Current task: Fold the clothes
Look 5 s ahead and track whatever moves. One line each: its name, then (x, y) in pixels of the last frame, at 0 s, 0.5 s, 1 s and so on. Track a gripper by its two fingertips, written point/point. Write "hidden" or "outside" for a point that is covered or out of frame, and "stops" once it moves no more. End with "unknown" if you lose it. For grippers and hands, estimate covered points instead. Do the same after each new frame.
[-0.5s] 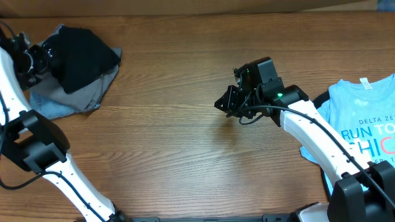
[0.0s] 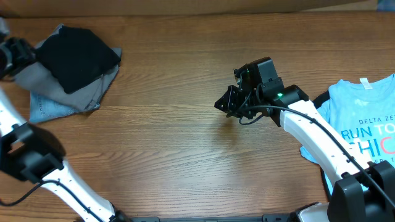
robot's left gripper: (33, 63)/(44, 55) (72, 72)/(72, 72) (55, 72)/(64, 65) (59, 56)/(99, 56) (82, 81)/(127, 89) stops
robot's right gripper: (216, 107)/(217, 107) (216, 107)/(217, 107) (220, 110)/(221, 111) (235, 80)/(248, 80) (245, 87)/(276, 80) (243, 88)/(274, 82) (253, 98)/(286, 91) (294, 97)/(336, 90) (280, 122)/(314, 117) (274, 134)/(306, 128) (274, 128)/(307, 120)

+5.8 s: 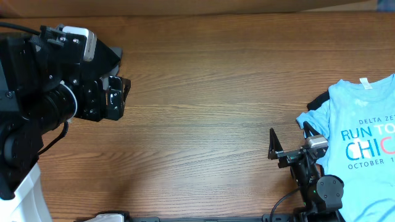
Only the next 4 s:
robot's left gripper: (81, 81)/(126, 87) (81, 81)/(126, 87) (72, 35)/(121, 43) (80, 49)/(126, 58) (79, 102)/(122, 105) (85, 122)/(126, 123) (100, 127)/(135, 128) (102, 131)/(136, 131) (102, 131)/(136, 131)

